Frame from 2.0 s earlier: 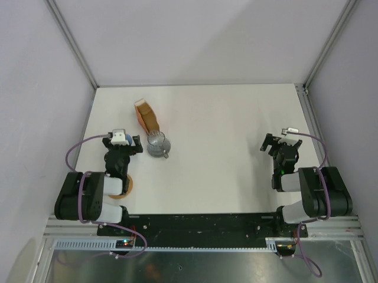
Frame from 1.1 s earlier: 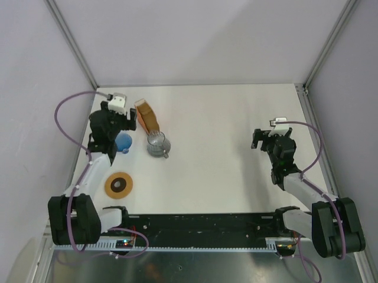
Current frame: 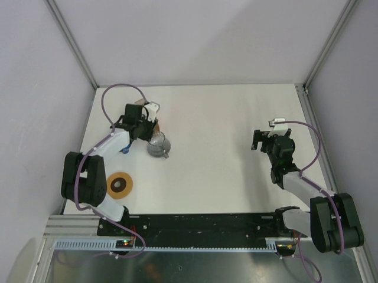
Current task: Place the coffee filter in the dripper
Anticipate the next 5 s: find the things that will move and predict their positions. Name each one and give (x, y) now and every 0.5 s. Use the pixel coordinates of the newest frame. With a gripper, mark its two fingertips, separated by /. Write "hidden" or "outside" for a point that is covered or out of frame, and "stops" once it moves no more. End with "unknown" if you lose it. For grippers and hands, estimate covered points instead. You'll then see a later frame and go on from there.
glass carafe: (158, 145) (175, 155) (192, 165) (196, 166) stops
wooden ring holder: (119, 185) (119, 185) (119, 185) (119, 185) (119, 185) (119, 185) (119, 185) (120, 184) (126, 179) (141, 169) (172, 150)
robot's left gripper: (146, 132)/(152, 135) (160, 135)/(160, 135) (194, 151)/(194, 151) (191, 145)/(201, 159) (137, 118)/(153, 130) (105, 175)/(114, 182) (112, 178)/(118, 183) (114, 178)/(118, 183) (118, 176)/(118, 176) (137, 171)/(137, 171) (175, 144)/(175, 144)

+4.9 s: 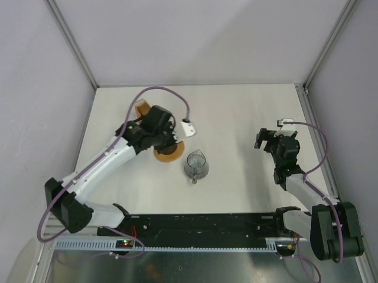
wooden ring holder: (169, 149) (191, 156) (198, 160) (197, 160) (195, 160) stops
robot's left gripper: (168, 144)/(168, 144) (191, 150)/(191, 150) (199, 155)/(199, 155) (198, 154)/(198, 154) (193, 151)/(193, 151) (192, 155)/(192, 155) (192, 152)/(193, 157) (192, 147)/(194, 157) (184, 133)/(189, 145) (109, 115)/(125, 120) (101, 138)/(113, 139)

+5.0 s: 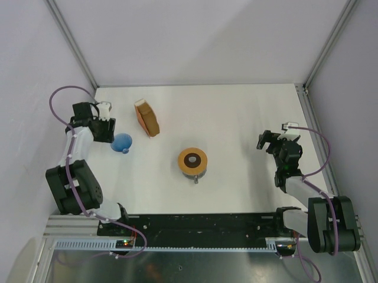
blue ribbed dripper cone: (121, 143) (120, 143) (126, 143) (158, 134) (183, 136) (188, 140) (190, 144) (191, 147) stops
robot's left gripper: (101, 138)/(113, 139) (113, 143)/(116, 143) (120, 142)/(120, 142) (151, 129)/(151, 129) (182, 134)/(182, 134) (185, 136)/(185, 136) (185, 144)/(185, 144) (186, 147)/(186, 147) stops
robot's right gripper: (261, 134)/(280, 137) (261, 134)/(280, 137) (261, 135)/(280, 137) (222, 114)/(238, 110) (187, 130)/(200, 125) (195, 139)/(200, 137) (198, 145)/(198, 145) (199, 147)/(199, 147) stops

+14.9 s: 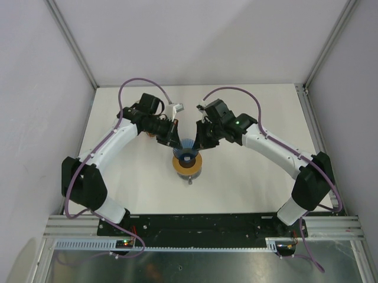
robot's left gripper: (183, 149)/(183, 149) (182, 150)/(182, 150) (182, 151)/(182, 151) (183, 150)/(183, 150) (184, 144)/(187, 145) (185, 137)/(189, 139) (176, 122)/(183, 126) (153, 119)/(163, 123) (142, 120)/(146, 120) (143, 123)/(145, 123) (145, 126)/(146, 126)
robot's right gripper: (194, 150)/(194, 150) (194, 150)/(194, 150) (193, 152)/(193, 152) (194, 151)/(194, 151) (193, 149)/(195, 149) (189, 148)/(198, 147) (184, 142)/(198, 139) (194, 129)/(213, 124) (223, 124)/(244, 122) stops

